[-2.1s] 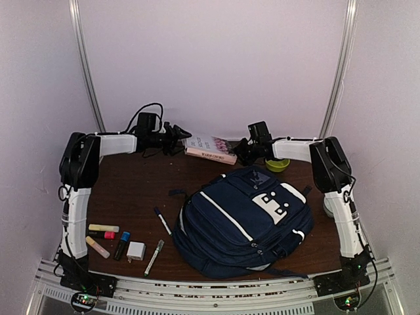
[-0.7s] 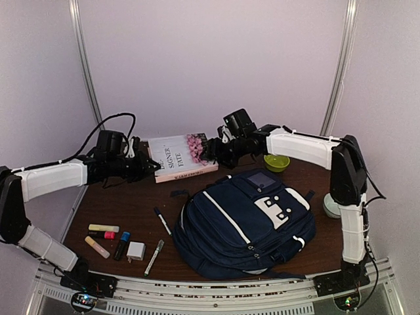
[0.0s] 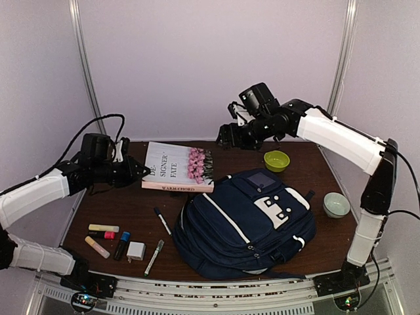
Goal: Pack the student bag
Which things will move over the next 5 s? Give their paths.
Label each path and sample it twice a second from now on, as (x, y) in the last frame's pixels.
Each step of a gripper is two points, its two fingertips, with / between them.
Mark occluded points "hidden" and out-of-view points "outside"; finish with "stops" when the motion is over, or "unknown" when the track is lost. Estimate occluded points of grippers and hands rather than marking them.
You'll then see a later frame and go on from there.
white and pink book with flower cover: (178, 167) (151, 171) (135, 173) (135, 175) (144, 175) (153, 175) (172, 181) (173, 190) (187, 200) (216, 197) (237, 196)
navy blue backpack: (243, 223) (243, 223) (243, 223) (243, 222) (244, 219) (246, 216) (246, 215) (246, 213) stops
robot's left gripper: (147, 173)/(149, 172) (114, 173)/(116, 172) (102, 182)/(104, 181) (101, 180)/(103, 179) (103, 179)/(105, 178) (111, 179)/(113, 178) (134, 185)/(135, 184) (133, 195)/(134, 194) (147, 205)/(149, 204) (184, 198)/(186, 197) (209, 199)/(211, 198)
robot's right gripper: (216, 145)/(236, 145) (203, 209)/(220, 191) (211, 250)/(223, 225) (212, 253)/(223, 229) (218, 235)/(219, 233) (250, 181)/(251, 180) (250, 180)/(251, 179) (255, 171)/(257, 170) (252, 169)/(254, 169) (236, 178)/(237, 177) (225, 191)/(227, 190)

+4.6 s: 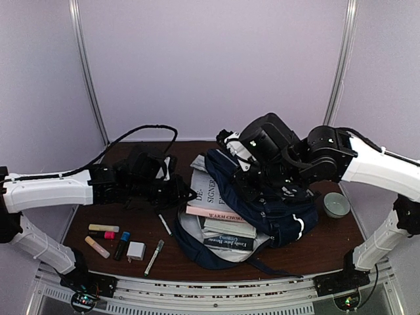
white and pink book with flower cover: (223, 196) (240, 196) hidden hidden hidden hidden hidden hidden hidden hidden hidden
robot's left gripper: (192, 196)/(194, 195) (212, 201)/(215, 200) (184, 207)/(204, 204) (137, 212)/(158, 212) (166, 203)/(186, 205) (185, 214)/(201, 213) (186, 228)/(186, 228) (173, 237)/(173, 237) (182, 220)/(197, 221) (136, 189)/(154, 189) (172, 217)/(179, 218)
robot's right gripper: (230, 180)/(232, 179) (227, 194)/(228, 193) (230, 210)/(233, 205) (232, 211)/(244, 196) (247, 211)/(260, 202) (245, 223)/(257, 218) (248, 210)/(263, 205) (264, 212)/(277, 209) (270, 247)/(281, 246) (265, 237)/(276, 238) (267, 220)/(279, 222)

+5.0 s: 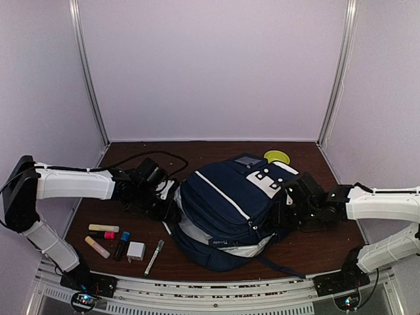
navy blue backpack: (236, 211) (237, 206) (237, 202) stops
robot's left gripper: (173, 219)/(180, 220) (203, 246)/(210, 248) (174, 211)/(184, 216) (161, 197)/(169, 198) (177, 198)/(185, 197) (181, 199)/(190, 195) (182, 203)/(188, 200) (166, 192)/(176, 196) (176, 204)/(184, 208) (180, 205)/(187, 209) (182, 202)/(189, 208)
robot's right gripper: (267, 217)/(279, 219) (265, 178)/(276, 181) (280, 177)/(292, 178) (279, 169)/(290, 171) (276, 171)/(287, 172) (273, 175)/(284, 176) (271, 176)/(283, 177) (272, 179)/(284, 180) (271, 179)/(283, 181) stops

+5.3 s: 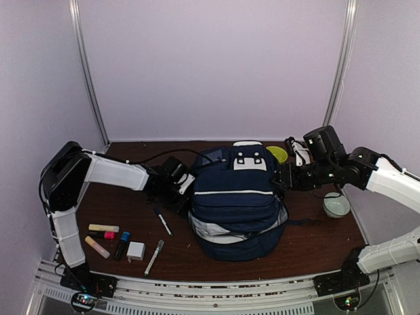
navy blue backpack: (237, 201) (237, 201) (236, 202) (229, 205) (228, 206) (229, 205) (230, 203) (229, 201) (229, 199) (229, 196) (229, 194)
robot's left gripper: (183, 204)/(187, 207) (188, 206)/(188, 206) (180, 208)/(181, 208) (179, 232)/(179, 232) (196, 248)/(197, 249) (209, 245)/(219, 254) (184, 227)/(196, 241) (164, 215)/(177, 240) (187, 218)/(186, 241) (197, 203)/(198, 230) (204, 210)/(203, 233)
robot's right gripper: (270, 181)/(281, 182) (272, 179)/(284, 180) (256, 183)/(268, 182) (204, 199)/(216, 198) (187, 198)/(198, 197) (193, 191)/(205, 190) (221, 186)/(232, 185) (231, 232)/(244, 231) (237, 231)/(249, 235) (251, 198)/(263, 202) (270, 198)/(279, 201)

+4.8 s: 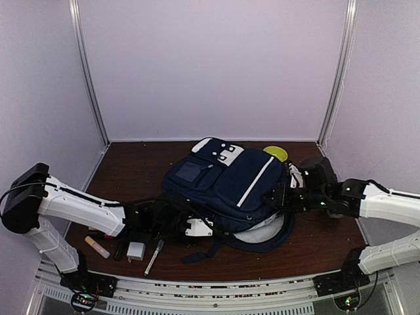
robot's left gripper: (202, 207)/(201, 232) (210, 217)/(208, 236) (212, 219)/(212, 221) (212, 215)/(213, 217) (210, 210)/(211, 211) (212, 214)/(213, 215) (210, 218)/(211, 219) (212, 219)/(212, 220) stops
robot's right gripper: (261, 198)/(272, 201) (282, 197)/(291, 201) (286, 203)/(294, 207) (255, 223)/(266, 224) (221, 222)/(236, 221) (213, 224)/(229, 222) (209, 221)/(224, 217) (208, 225)/(222, 220) (212, 221)/(222, 218) (227, 216)/(227, 216) (216, 218)/(222, 216)

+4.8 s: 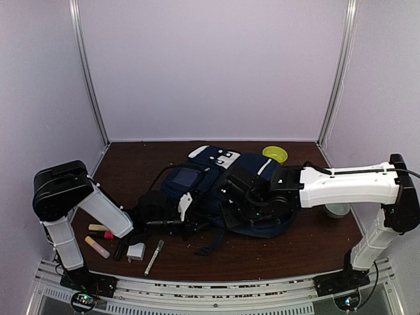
robot's left gripper: (212, 220)/(213, 222) (216, 222)/(216, 223) (217, 221)/(218, 222) (218, 222)/(218, 223) (220, 220)/(220, 221) (220, 223)/(221, 223) (220, 223)/(221, 224) (220, 223)/(220, 224) stops
robot's right gripper: (226, 215)/(226, 215) (209, 215)/(216, 209) (219, 221)/(225, 211) (222, 217)/(223, 214) (225, 216)/(226, 213) (222, 212)/(226, 208) (220, 215)/(226, 209) (223, 217)/(227, 212) (228, 214)/(228, 214) (238, 212)/(240, 211) (223, 227)/(230, 221)

